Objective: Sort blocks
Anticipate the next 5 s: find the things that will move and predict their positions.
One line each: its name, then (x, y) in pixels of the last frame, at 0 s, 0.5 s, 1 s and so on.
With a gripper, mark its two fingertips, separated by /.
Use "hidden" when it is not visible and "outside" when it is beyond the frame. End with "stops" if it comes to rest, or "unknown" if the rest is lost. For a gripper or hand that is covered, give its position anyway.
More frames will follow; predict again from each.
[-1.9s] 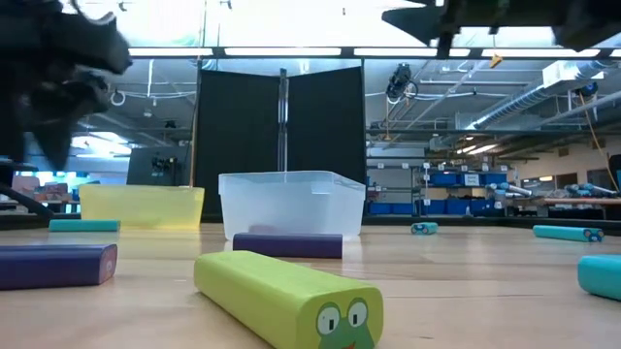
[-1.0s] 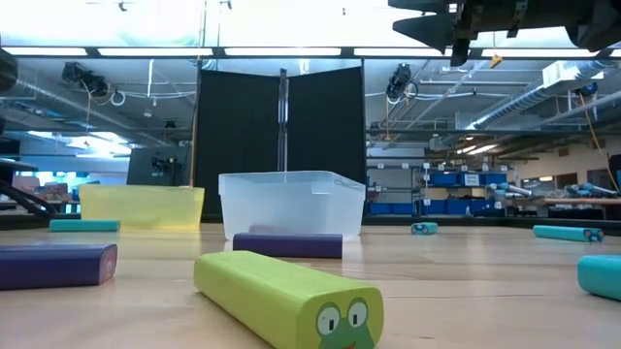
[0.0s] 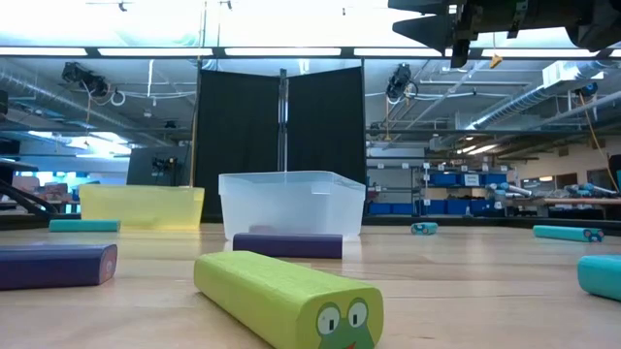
lime green block: hidden hidden hidden (179, 153) (174, 202) (170, 222) stops
robot's left gripper: outside (125, 105)/(124, 107) (180, 101)/(186, 103) (187, 146)/(194, 147) (181, 155)/(198, 157) (207, 134)/(224, 131) (216, 129)/(231, 123) stops
robot's right gripper: (388, 4)/(392, 27) (388, 1)/(392, 25) outside/(393, 23) outside/(394, 20) (394, 77)/(408, 95) (408, 149)/(425, 162) (436, 186)/(456, 194) (486, 164)/(507, 165) (518, 195)/(542, 187) (535, 235)/(565, 228) (545, 248)/(571, 246)

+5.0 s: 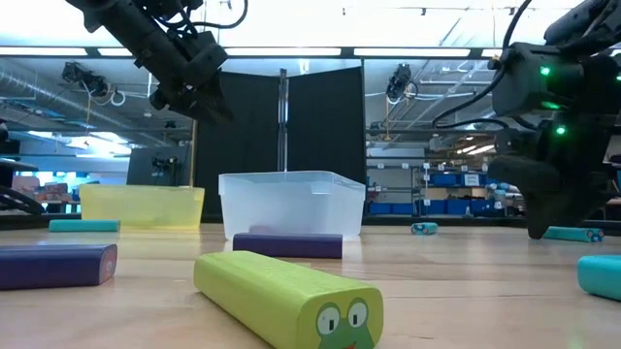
purple block: (50, 267) (50, 267) (50, 267) (50, 267) (50, 267) (50, 267) (50, 267) (50, 267) (50, 267) (97, 180) (167, 137)
robot's left gripper: (217, 124)/(232, 119) (217, 125)/(232, 119) (217, 126)/(231, 121) (218, 123)/(229, 116) (253, 49)/(252, 23) (208, 2)/outside (137, 122)/(54, 77) (50, 197)/outside (36, 291)/outside (23, 303)/outside (250, 118)/(249, 114)
robot's right gripper: (545, 248)/(571, 246) (548, 239)/(561, 238) (503, 123)/(506, 134) outside outside (548, 18)/(527, 69) outside outside outside outside outside

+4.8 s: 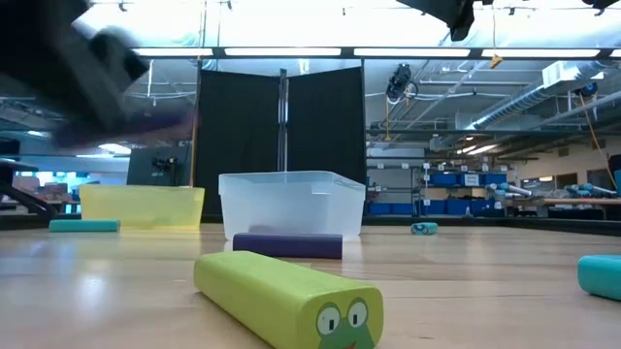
purple block: (124, 128) (232, 150) (285, 208) (279, 232) stops
robot's left gripper: (144, 149)/(127, 146) (302, 123)/(309, 120) (292, 153)/(310, 147) (266, 81)/(281, 71) (225, 73)/(233, 64) (210, 61)/(215, 49) (207, 62)/(212, 51) (203, 66)/(207, 57) (184, 84)/(189, 76) (149, 114)/(142, 107) (116, 159)/(70, 149)
robot's right gripper: outside outside (403, 32)/(400, 71) (427, 53)/(430, 98) (506, 133)/(528, 158) outside outside outside (490, 14)/(498, 31) outside outside

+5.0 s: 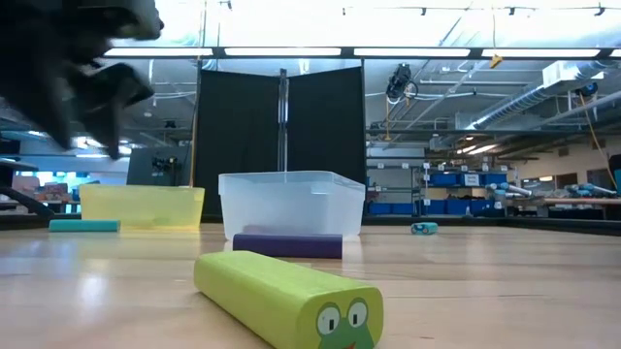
lime green block: hidden hidden hidden hidden hidden hidden (202, 54) (193, 122) (179, 180) (163, 220) (163, 220)
robot's left gripper: (116, 159)/(70, 149) outside outside outside outside (53, 153)/(10, 155) (206, 57)/(210, 56) (197, 124)/(203, 125) (171, 168)/(182, 170) (188, 149)/(204, 150) (199, 99)/(210, 91)
robot's right gripper: outside outside outside outside outside (599, 52)/(597, 66) (452, 35)/(459, 50) (321, 19)/(330, 33) (305, 59)/(316, 75) (288, 24)/(301, 63) (234, 36)/(264, 80)

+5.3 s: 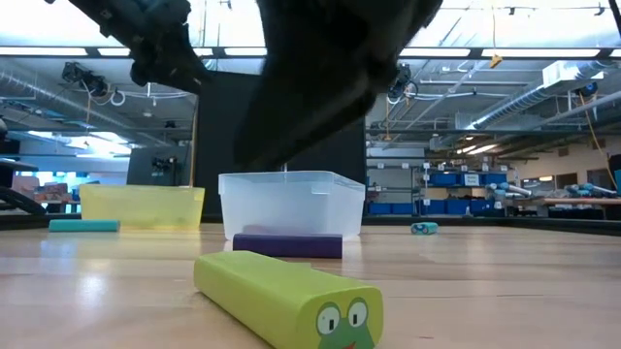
purple block: (287, 245) (287, 245) (286, 246) (278, 249) (241, 161) (316, 99) (297, 219) (295, 232) stops
robot's left gripper: (203, 92)/(212, 82) (203, 89)/(211, 78) (205, 83)/(211, 72) (191, 28)/(187, 6) (179, 74)/(173, 51) (184, 94)/(172, 71) (111, 110)/(80, 84) outside outside outside outside
robot's right gripper: (244, 162)/(271, 167) (275, 235)/(297, 220) (283, 269)/(304, 256) (286, 267)/(296, 261) (244, 170)/(255, 170) (315, 107)/(323, 106) (309, 157)/(324, 153) (298, 63)/(317, 70) (298, 53)/(317, 61) (299, 47)/(317, 56) outside

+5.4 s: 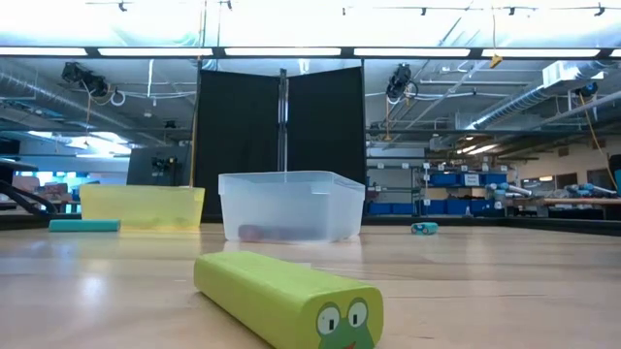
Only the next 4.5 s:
robot's left gripper: outside (383, 26)/(390, 9) outside outside outside outside outside (183, 32)/outside (165, 70)/(15, 68) (199, 55)/(71, 60)
robot's right gripper: outside outside outside outside outside outside (389, 50)/(411, 61) (405, 158)/(434, 157) (400, 219)/(440, 218) (413, 243)/(451, 244)

